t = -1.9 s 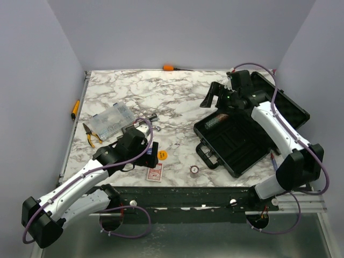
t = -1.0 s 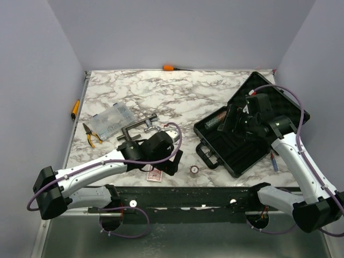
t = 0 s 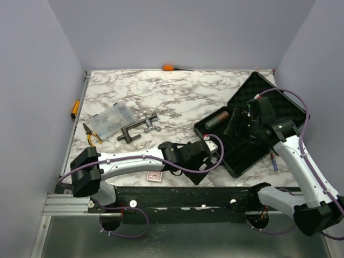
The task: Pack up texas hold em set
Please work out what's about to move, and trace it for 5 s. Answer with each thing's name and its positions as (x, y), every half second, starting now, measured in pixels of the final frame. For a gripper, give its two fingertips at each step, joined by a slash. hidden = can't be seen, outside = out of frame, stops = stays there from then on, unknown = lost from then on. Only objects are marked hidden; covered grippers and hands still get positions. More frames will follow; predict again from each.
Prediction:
brown poker chip stack: hidden hidden hidden hidden hidden hidden (204, 137) (209, 128) (219, 119) (223, 118) (225, 115)
robot's left gripper: (187, 165)/(201, 179) (188, 167)/(201, 181) (191, 168)/(201, 179) (194, 168)/(199, 173) (194, 168)/(198, 173) (196, 161)/(201, 166) (197, 144)/(204, 147) (204, 124)/(209, 123) (210, 115)/(215, 115) (217, 115)/(222, 117) (218, 112)/(224, 115)
robot's right gripper: (226, 131)/(244, 139) (226, 133)/(244, 141) (226, 135)/(244, 143) (226, 135)/(244, 144) (226, 135)/(243, 144) (227, 130)/(243, 142) (227, 123)/(238, 139) (228, 109)/(233, 127) (230, 103)/(228, 123) (227, 103)/(225, 121) (227, 106)/(224, 120)

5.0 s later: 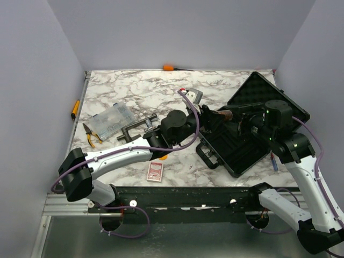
brown poker chip stack: (225, 115) (227, 115) (226, 114) (224, 115) (223, 116) (223, 118) (222, 121) (222, 123) (224, 125) stops
robot's left gripper: (218, 112)/(224, 115) (220, 112)/(226, 115) (221, 112)/(227, 114) (219, 114)/(224, 116) (210, 117)/(223, 124) (189, 128)/(203, 135) (158, 136)/(176, 139) (146, 137)/(164, 141) (132, 143)/(151, 146) (130, 147)/(148, 150) (133, 146)/(151, 149)
robot's right gripper: (227, 106)/(224, 120) (227, 106)/(224, 120) (226, 109)/(224, 118) (224, 110)/(223, 119) (225, 110)/(224, 118) (226, 112)/(226, 120) (224, 115)/(226, 122) (223, 117)/(226, 124) (223, 120)/(228, 126) (227, 123)/(232, 128) (224, 121)/(229, 126)

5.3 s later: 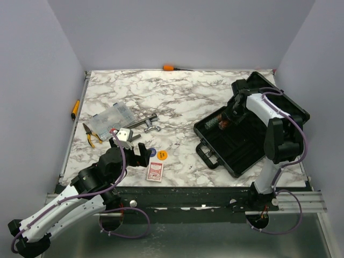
robot's left gripper: (133, 146)/(151, 150) (133, 146)/(151, 150) (133, 146)/(151, 150) (133, 146)/(151, 150) (134, 147)/(153, 151) (139, 150)/(157, 155) (140, 161)/(159, 162) (139, 168)/(158, 168) (146, 168)/(164, 171) (150, 170)/(166, 174) (150, 173)/(165, 176)
robot's right gripper: (224, 121)/(228, 126) (226, 123)/(231, 128) (227, 122)/(231, 127) (226, 119)/(233, 128) (224, 110)/(235, 122) (227, 105)/(240, 117) (230, 117)/(244, 129) (230, 125)/(245, 137) (231, 128)/(247, 140) (231, 132)/(246, 144) (225, 141)/(240, 151)

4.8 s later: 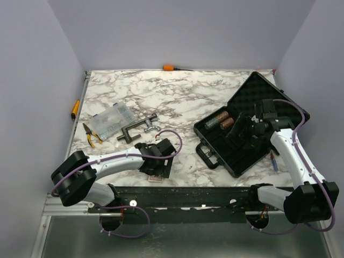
brown poker chip stack: (227, 124) hidden hidden hidden hidden (221, 123) stops
red playing card deck: (156, 172) (157, 171) (159, 169) (159, 166) (160, 163) (159, 161) (157, 160) (165, 153) (177, 145) (194, 137) (201, 134)
black poker case: (251, 125) (251, 125) (251, 125) (250, 125) (250, 126) (242, 128) (235, 129) stops
robot's left gripper: (150, 172)/(166, 176) (152, 174)/(164, 176) (153, 173)/(165, 175) (155, 168)/(167, 170) (155, 164)/(167, 166) (154, 162)/(167, 164) (153, 162)/(165, 164) (155, 159)/(167, 160) (173, 145)/(185, 146) (191, 138)/(203, 138) (198, 136)/(210, 135)
robot's right gripper: (228, 136)/(243, 146) (220, 145)/(234, 154) (213, 150)/(227, 153) (212, 152)/(219, 152) (209, 151)/(211, 151) (196, 144)/(198, 144) (184, 134)/(190, 134) (178, 116)/(193, 117) (199, 107)/(217, 111) (223, 106)/(242, 115) (227, 112)/(245, 123)

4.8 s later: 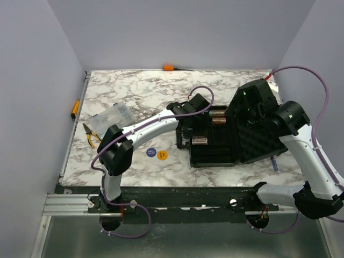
robot's left gripper: (195, 137)/(207, 137) (198, 134)/(210, 134) (197, 132)/(209, 131) (194, 133)/(206, 133) (195, 134)/(206, 133) (195, 135)/(206, 134) (194, 135)/(206, 134) (194, 136)/(208, 135) (179, 134)/(195, 134) (150, 145)/(169, 147) (132, 142)/(152, 143)
robot's right gripper: (227, 110)/(245, 120) (229, 112)/(247, 123) (228, 114)/(246, 124) (228, 114)/(246, 124) (228, 114)/(246, 124) (227, 115)/(246, 124) (227, 117)/(245, 126) (228, 116)/(246, 126) (226, 122)/(243, 130) (216, 124)/(232, 131) (211, 127)/(227, 131)

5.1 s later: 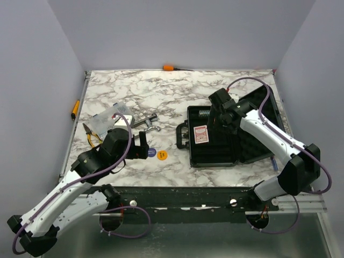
robot's left gripper: (129, 144)/(149, 145) (118, 147)/(138, 148) stops
robot's right gripper: (212, 128)/(226, 131) (217, 135)/(224, 136) (219, 137)/(219, 137) (218, 140)/(218, 140) (213, 137)/(213, 137) (209, 136)/(209, 136) (207, 137)/(207, 137) (208, 137)/(209, 137) (208, 131)/(212, 131) (204, 131)/(207, 132) (204, 137)/(208, 137)

